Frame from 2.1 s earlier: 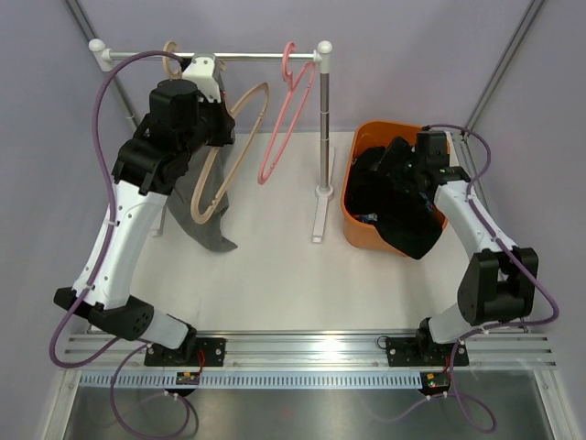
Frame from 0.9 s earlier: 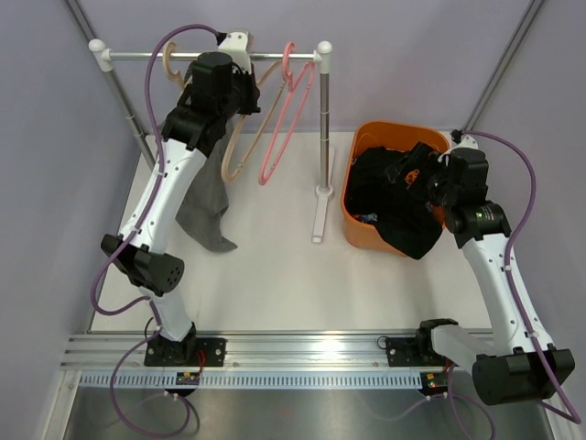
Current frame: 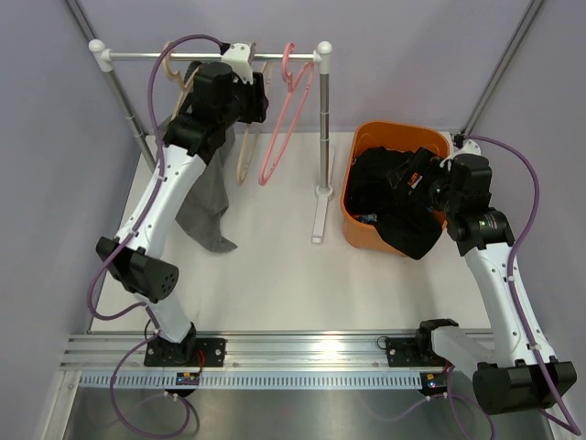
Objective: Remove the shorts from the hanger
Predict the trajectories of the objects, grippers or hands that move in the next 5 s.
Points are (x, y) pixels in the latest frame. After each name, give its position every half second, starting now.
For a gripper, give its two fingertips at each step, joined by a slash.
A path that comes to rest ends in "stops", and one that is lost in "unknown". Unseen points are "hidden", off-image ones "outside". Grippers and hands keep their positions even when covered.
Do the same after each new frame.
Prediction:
grey shorts: (200, 165) (200, 165) (200, 165) (200, 165) (202, 157) (204, 155) (204, 156) (205, 157) (206, 156) (203, 159) (210, 204)
beige hanger: (180, 108) (180, 108) (180, 108) (180, 108) (183, 106) (185, 104) (186, 104) (187, 104) (186, 103) (182, 108) (195, 152)
robot's left gripper: (251, 99)/(266, 101) (194, 97)/(218, 97) (183, 109)/(209, 106) (173, 105)/(200, 101) (177, 98)/(203, 94) (179, 96)/(204, 93) (177, 90)/(196, 88) (181, 91)/(192, 90) (188, 87)/(188, 87) (179, 88)/(180, 88) (199, 140)/(200, 140)
robot's right gripper: (390, 174)/(416, 187) (390, 175)/(417, 188) (389, 176)/(416, 189) (388, 179)/(414, 191) (385, 182)/(410, 194) (382, 183)/(407, 195) stops

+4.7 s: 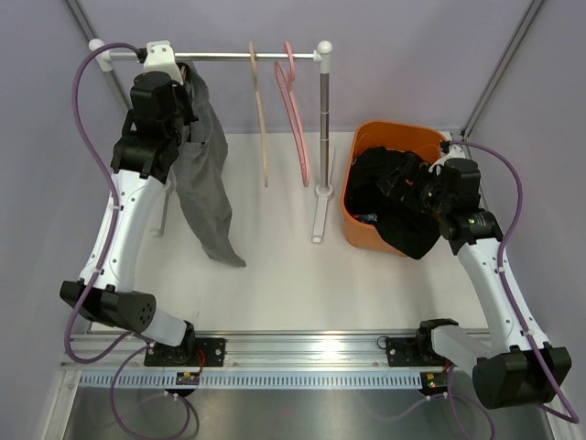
grey shorts: (201, 163) (215, 229) (222, 272) (242, 282) (244, 280) (244, 280) (242, 278) (238, 277) (257, 266) (351, 211) (416, 165)
beige hanger: (179, 112) (207, 179) (238, 227) (272, 257) (277, 247) (276, 247) (272, 245) (266, 237) (265, 177) (228, 133) (227, 140)
robot's left gripper: (180, 99)/(181, 99) (214, 175)/(214, 175) (247, 226)/(248, 227) (282, 258)/(283, 258) (288, 246)/(288, 246) (289, 247)/(290, 248) (271, 247)/(271, 247) (246, 245)/(247, 245) (258, 176)/(259, 176) (229, 134)/(230, 134) (211, 143)/(212, 144)
robot's right gripper: (380, 182)/(404, 193) (379, 184)/(404, 194) (351, 208)/(377, 212) (317, 231)/(346, 231) (318, 239)/(346, 238) (316, 242)/(338, 241) (327, 222)/(327, 222) (329, 216)/(329, 216) (321, 210)/(321, 210) (368, 146)/(368, 146) (504, 3)/(504, 3)

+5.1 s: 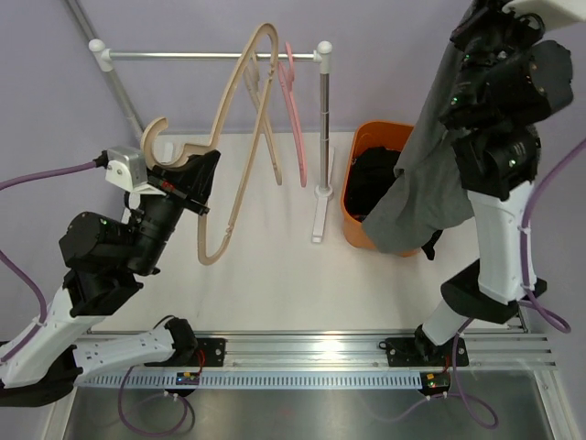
grey shorts: (428, 156) (406, 170) (390, 178) stops
beige hanger: (263, 114) (263, 114) (263, 114) (263, 114) (263, 114) (263, 114) (262, 114) (251, 112) (255, 110) stops
beige hanger: (229, 145) (218, 157) (195, 162) (180, 170) (201, 182) (202, 159) (211, 123) (213, 112) stops
robot's left gripper: (216, 150)/(217, 150) (203, 162)/(204, 162) (187, 162)/(188, 162) (167, 161)/(168, 161) (202, 168)/(203, 168) (201, 137)/(202, 137) (210, 100)/(211, 100) (212, 89)/(212, 89) (211, 96)/(216, 95) (201, 99)/(214, 97) (183, 103)/(202, 100)
robot's right gripper: outside (467, 9)/(467, 9) (390, 159)/(390, 159) (392, 156)/(415, 167) (408, 150)/(433, 164) (400, 154)/(425, 166) (397, 159)/(422, 169) (393, 163)/(417, 173) (390, 167)/(414, 175) stops

